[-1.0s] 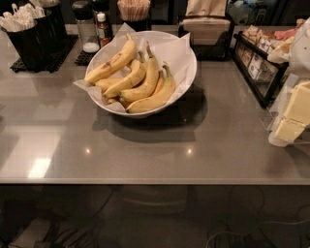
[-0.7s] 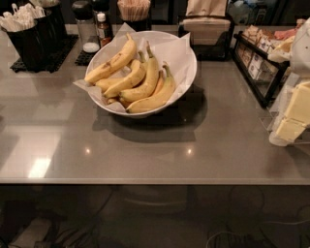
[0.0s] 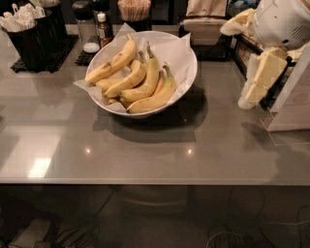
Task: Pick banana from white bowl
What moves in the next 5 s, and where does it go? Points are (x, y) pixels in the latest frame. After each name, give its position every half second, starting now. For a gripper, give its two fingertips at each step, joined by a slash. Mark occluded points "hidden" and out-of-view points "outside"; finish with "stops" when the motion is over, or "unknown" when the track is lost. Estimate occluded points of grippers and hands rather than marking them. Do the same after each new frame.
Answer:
robot gripper: (222, 31)/(244, 105) (177, 20)/(208, 87) (159, 14)/(192, 77) (151, 13)/(180, 72) (138, 14)/(163, 65) (131, 16)/(148, 58) (121, 21)/(134, 56) (110, 27)/(123, 59) (107, 34)/(120, 64) (110, 42)/(123, 71) (110, 51)/(122, 77)

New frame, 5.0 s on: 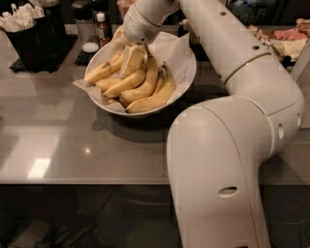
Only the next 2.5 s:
bruised yellow banana: (113, 63) (112, 64) (110, 62) (117, 56) (114, 51) (109, 47)
robot gripper: (110, 51)/(122, 77) (114, 53)/(122, 74) (117, 51)/(124, 71) (125, 45)/(130, 68) (122, 39)/(126, 63) (118, 35)/(122, 61)

